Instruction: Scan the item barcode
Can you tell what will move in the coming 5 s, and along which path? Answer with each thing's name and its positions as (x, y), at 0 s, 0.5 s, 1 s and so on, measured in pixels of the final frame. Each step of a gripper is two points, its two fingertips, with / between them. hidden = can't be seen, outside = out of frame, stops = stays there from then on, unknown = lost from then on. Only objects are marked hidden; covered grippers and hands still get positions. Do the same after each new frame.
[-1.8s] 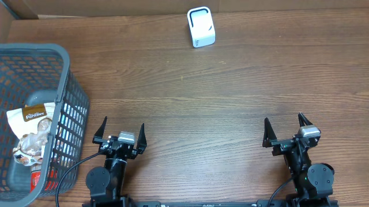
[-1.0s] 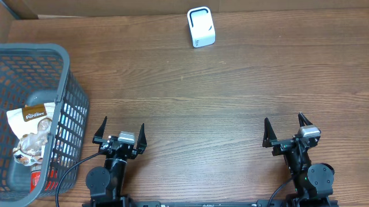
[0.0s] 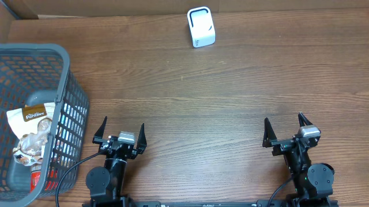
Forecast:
left gripper: (106, 116)/(143, 123) (106, 116)/(143, 123) (106, 116)/(143, 123) (106, 116)/(143, 123) (106, 116)/(143, 123) (104, 118)/(141, 121) (89, 100)/(132, 102) (108, 67)/(122, 83) (76, 53)/(73, 75) (36, 76)/(32, 96) (25, 105)/(20, 122)
right gripper: (266, 118)/(300, 113) (266, 118)/(300, 113) (266, 118)/(300, 113) (265, 118)/(299, 113) (263, 119)/(296, 112) (260, 120)/(293, 112) (268, 114)/(305, 105) (275, 112)/(286, 92) (272, 111)/(263, 86) (268, 110)/(257, 87) (268, 109)/(257, 87)

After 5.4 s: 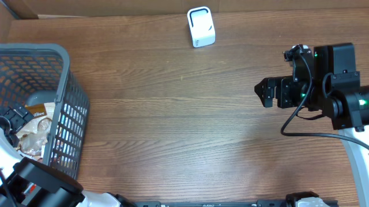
cream and brown snack pouch: (34, 133) (36, 130) (37, 129) (38, 129) (37, 114) (39, 78) (67, 49) (166, 77) (183, 95) (200, 113) (210, 124)
left gripper: (24, 107)/(32, 118) (30, 106)/(43, 117) (42, 104)/(49, 117) (51, 102)/(52, 118) (38, 89)/(42, 101) (36, 62)/(39, 80) (69, 43)/(69, 68) (163, 58)/(162, 67) (159, 51)/(157, 64) (156, 44)/(152, 62) (125, 52)/(124, 71)

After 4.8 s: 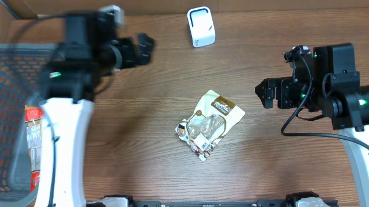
white tube with gold cap: hidden hidden hidden hidden hidden (52, 120) hidden hidden hidden (45, 119) (70, 82)
small teal packet: hidden hidden (68, 125) (68, 125) (68, 125) (68, 125) (69, 124) (71, 122) (74, 121) stops
long pasta pack with red ends: (39, 147) (39, 147) (39, 147) (39, 147) (39, 147) (39, 147) (40, 147) (40, 147) (44, 148) (48, 149) (48, 149)
left gripper: (153, 39)/(149, 60) (81, 72)/(86, 87) (39, 96)/(49, 109) (42, 107)/(50, 122) (45, 107)/(51, 122) (43, 104)/(52, 118) (44, 108)/(51, 122) (46, 116)/(50, 132) (50, 119)/(52, 133) (36, 95)/(37, 107) (60, 55)/(54, 64)

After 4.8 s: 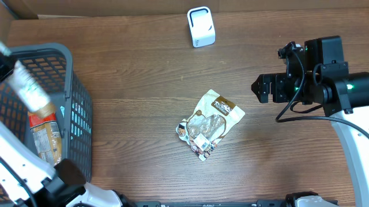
white tube with gold cap: (30, 89) (131, 70) (175, 102) (177, 103) (180, 104) stops
small teal packet: (75, 121) hidden (75, 121) (75, 121) (75, 121) (75, 121) (75, 121) (75, 121) (75, 121) (74, 118) (92, 82)
left gripper: (12, 60)/(9, 74) (134, 46)/(122, 51) (186, 81)/(172, 85) (133, 72)/(124, 81) (80, 63)/(77, 76) (32, 83)/(22, 109) (44, 100)/(52, 114) (58, 102)/(63, 118) (62, 105)/(63, 120) (62, 104)/(63, 117) (86, 75)/(86, 86)

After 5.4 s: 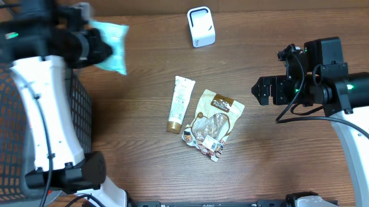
grey plastic basket: (42, 124) (42, 124) (42, 124) (42, 124) (42, 124) (42, 124) (42, 124) (42, 124) (42, 124) (42, 122) (42, 115)
cream and brown snack pouch: (213, 125) (213, 125) (213, 125) (223, 127) stops
white tube with gold cap: (181, 105) (181, 105) (181, 105) (200, 106) stops
small teal packet: (110, 47) (163, 86) (163, 109) (181, 110) (178, 109) stops
long pasta pack with red ends: (48, 149) (48, 149) (48, 149) (48, 149) (48, 149) (48, 149) (48, 149) (48, 149) (48, 150) (50, 142) (66, 103)
left gripper: (110, 46)/(110, 55) (165, 75)/(164, 86) (165, 99)/(164, 109) (184, 99)/(183, 112) (181, 89)/(180, 103) (153, 87)/(156, 102) (89, 98)/(101, 113) (40, 112)/(58, 125) (45, 130)/(60, 136) (48, 128)/(61, 131) (67, 90)/(71, 99)

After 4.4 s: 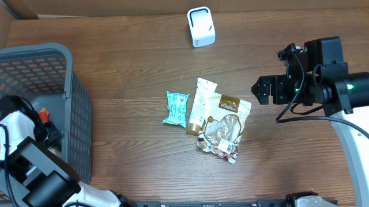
grey plastic basket: (42, 124) (42, 117) (42, 109) (43, 105) (43, 105) (43, 105) (43, 105) (42, 105) (42, 105) (42, 105) (32, 106)
long pasta pack with red ends: (47, 150) (63, 111) (79, 72) (110, 62) (154, 89) (157, 101) (159, 111) stops
left gripper: (44, 136)/(59, 138) (63, 98)/(69, 105) (82, 60)/(79, 73) (115, 51)/(106, 62) (159, 77)/(147, 82) (156, 72)/(153, 85) (152, 68)/(154, 88) (139, 71)/(138, 93) (126, 74)/(122, 98) (120, 82)/(123, 105) (102, 83)/(105, 108)

